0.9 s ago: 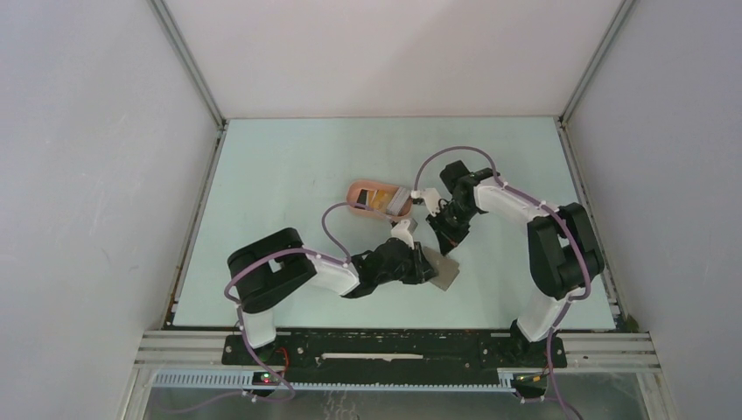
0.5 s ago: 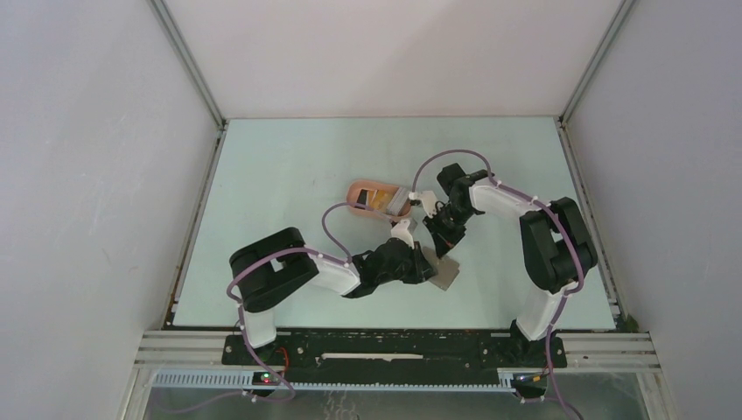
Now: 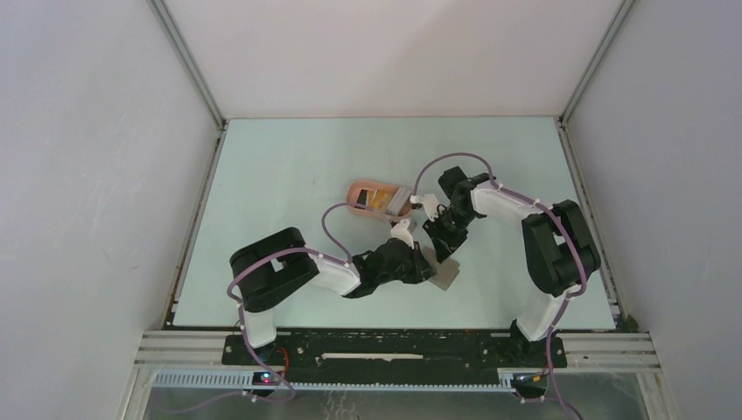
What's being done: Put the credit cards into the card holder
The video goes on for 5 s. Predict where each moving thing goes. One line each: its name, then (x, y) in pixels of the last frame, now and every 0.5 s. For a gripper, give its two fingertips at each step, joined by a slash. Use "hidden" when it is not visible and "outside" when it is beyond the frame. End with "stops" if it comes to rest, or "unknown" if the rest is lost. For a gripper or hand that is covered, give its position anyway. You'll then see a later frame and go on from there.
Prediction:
robot's left gripper: (434, 271)/(434, 271) (434, 270)/(434, 270) (434, 270)/(434, 270) (434, 270)/(434, 270) (434, 270)/(434, 270) (434, 270)/(434, 270) (434, 270)/(434, 270) (434, 270)/(434, 270) (432, 271)/(432, 271) (406, 248)/(419, 251) (348, 215)/(377, 225)
robot's right gripper: (439, 261)/(442, 258) (440, 261)/(445, 254) (443, 256)/(443, 256) (440, 256)/(440, 256) (438, 258)/(438, 258) (438, 261)/(438, 261) (437, 261)/(437, 261) (437, 263)/(437, 263) (435, 268)/(440, 260) (455, 237)/(472, 211) (475, 204)/(504, 180)

